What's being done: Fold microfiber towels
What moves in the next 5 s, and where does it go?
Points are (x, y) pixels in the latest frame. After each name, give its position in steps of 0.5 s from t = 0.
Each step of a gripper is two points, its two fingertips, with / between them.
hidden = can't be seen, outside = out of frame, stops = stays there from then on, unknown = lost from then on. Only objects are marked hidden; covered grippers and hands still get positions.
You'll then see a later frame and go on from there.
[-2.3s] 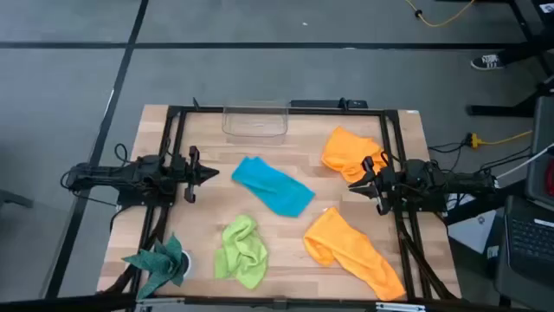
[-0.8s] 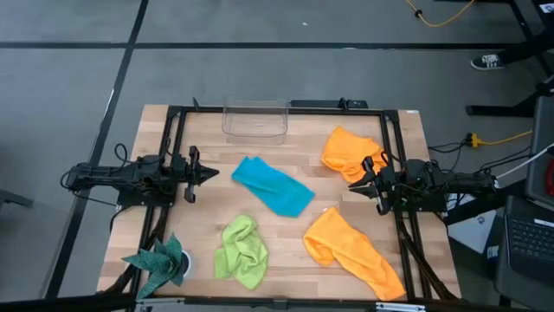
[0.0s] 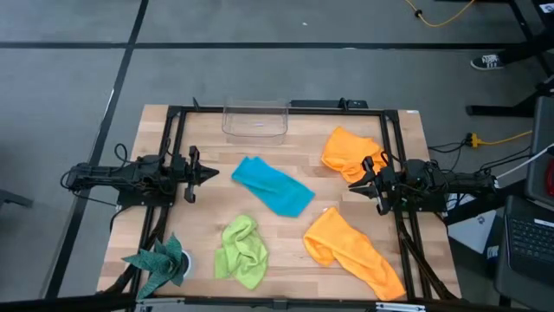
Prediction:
robot's left gripper: (220, 173)/(220, 173) (220, 173)/(220, 173) (220, 173)/(220, 173) (220, 173)/(220, 173) (220, 173)/(220, 173) (204, 153)/(204, 153) (198, 134)/(198, 134) (198, 138)/(198, 138) (200, 138)/(198, 144) (250, 151)/(249, 158) (260, 157)/(260, 163)
robot's right gripper: (349, 190)/(348, 188) (349, 190)/(348, 188) (349, 190)/(348, 188) (349, 189)/(348, 186) (351, 177)/(350, 175) (351, 171)/(351, 169) (354, 159)/(353, 157) (354, 161)/(353, 159) (376, 153)/(371, 144) (354, 164)/(351, 156) (323, 202)/(321, 191)

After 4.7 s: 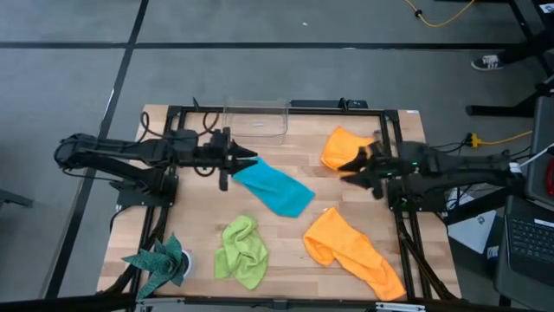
blue microfiber towel: (274, 186) (274, 186) (274, 186) (273, 186) (271, 186) (274, 182) (278, 176) (277, 178) (270, 192) (273, 192) (274, 190)
robot's left gripper: (258, 155)/(258, 162) (260, 158)/(260, 164) (260, 165)/(259, 171) (259, 172)/(258, 178) (261, 174)/(260, 181) (280, 177)/(280, 184) (276, 170)/(278, 176) (273, 157)/(276, 162) (267, 185)/(269, 191) (262, 190)/(264, 195) (266, 202)/(268, 207)
robot's right gripper: (338, 182)/(335, 173) (317, 204)/(316, 193) (312, 207)/(311, 196) (310, 203)/(310, 195) (306, 199)/(306, 199) (279, 165)/(279, 165) (286, 150)/(286, 150) (270, 184)/(270, 184) (276, 160)/(276, 160) (284, 166)/(284, 166) (277, 162)/(277, 162)

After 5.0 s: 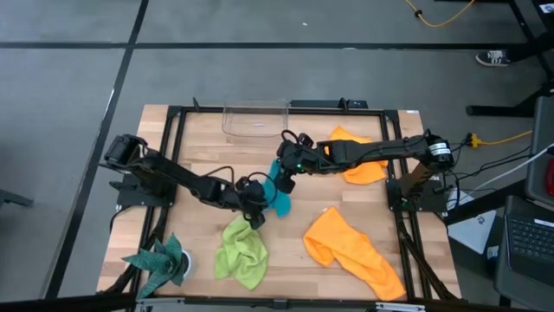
blue microfiber towel: (274, 190) (273, 192) (274, 192) (274, 192) (274, 192) (274, 192) (273, 187) (269, 176) (259, 167) (264, 180) (261, 183)
robot's left gripper: (265, 201)/(267, 206) (248, 187)/(251, 192) (268, 204)/(269, 210) (265, 199)/(265, 205) (264, 206)/(264, 212) (263, 204)/(263, 207) (266, 203)/(266, 203) (237, 165)/(237, 165) (229, 153)/(229, 153) (240, 169)/(240, 169) (239, 159)/(239, 159)
robot's right gripper: (277, 163)/(277, 163) (283, 170)/(283, 170) (281, 165)/(281, 165) (281, 166)/(281, 166) (281, 166)/(281, 166) (281, 167)/(281, 167) (286, 169)/(286, 169) (309, 166)/(309, 166) (319, 158)/(319, 158) (314, 165)/(314, 165) (292, 153)/(292, 153)

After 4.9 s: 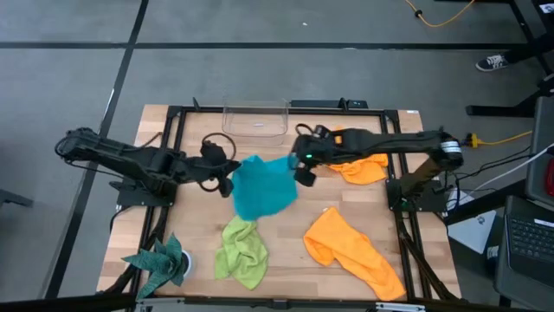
blue microfiber towel: (263, 185) (257, 180) (255, 190) (255, 195) stops
robot's left gripper: (241, 164)/(241, 164) (236, 160)/(236, 160) (230, 188)/(230, 188) (225, 186)/(227, 192) (225, 202)/(227, 208) (221, 209)/(224, 216) (222, 207)/(226, 217) (223, 209)/(227, 219) (224, 212)/(227, 222) (224, 210)/(227, 220) (224, 216)/(225, 219)
robot's right gripper: (299, 155)/(299, 155) (290, 156)/(290, 156) (287, 184)/(287, 183) (296, 196)/(298, 189) (285, 196)/(287, 187) (287, 208)/(288, 200) (286, 219)/(284, 211) (286, 223)/(283, 215) (283, 221)/(281, 213) (285, 217)/(283, 209) (285, 213)/(285, 210)

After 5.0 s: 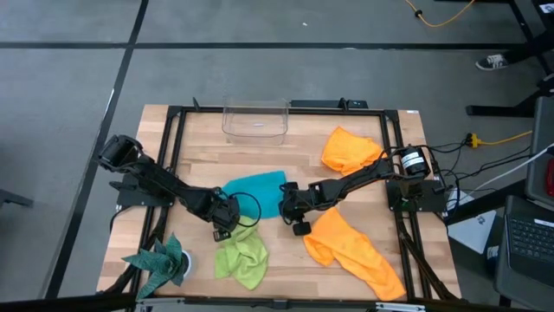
blue microfiber towel: (255, 194) (255, 194) (259, 190) (257, 191) (255, 192) (255, 177) (257, 167) (260, 177) (266, 193) (266, 198) (259, 177)
robot's left gripper: (224, 216)/(225, 219) (226, 222)/(226, 222) (226, 187)/(226, 187) (229, 194)/(229, 194) (219, 180)/(219, 180) (221, 154)/(221, 154) (225, 161)/(225, 161) (230, 183)/(230, 183) (237, 212)/(237, 212) (233, 199)/(233, 199) (224, 159)/(224, 159)
robot's right gripper: (285, 213)/(285, 210) (286, 202)/(286, 202) (292, 161)/(292, 161) (306, 163)/(306, 163) (294, 158)/(294, 158) (285, 135)/(285, 135) (286, 145)/(286, 145) (293, 171)/(293, 171) (309, 187)/(309, 187) (299, 165)/(299, 165) (283, 143)/(283, 143)

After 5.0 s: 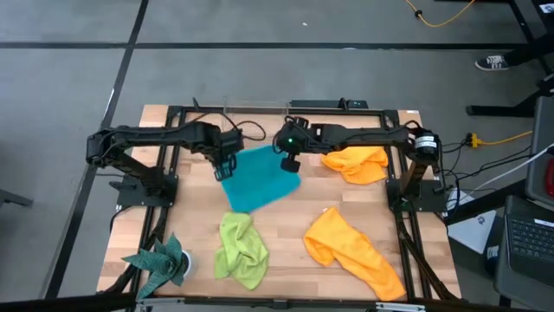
robot's left gripper: (224, 159)/(224, 159) (229, 165)/(229, 166) (234, 186)/(234, 186) (238, 194)/(238, 195) (236, 196)/(238, 202) (238, 179)/(240, 184) (231, 163)/(234, 168) stops
robot's right gripper: (283, 143)/(283, 143) (288, 150)/(288, 150) (294, 173)/(294, 173) (295, 177)/(295, 176) (305, 182)/(305, 176) (291, 177)/(291, 171) (278, 172)/(279, 167) (279, 155)/(282, 150) (280, 178)/(281, 174) (286, 166)/(289, 163) (281, 205)/(283, 202)

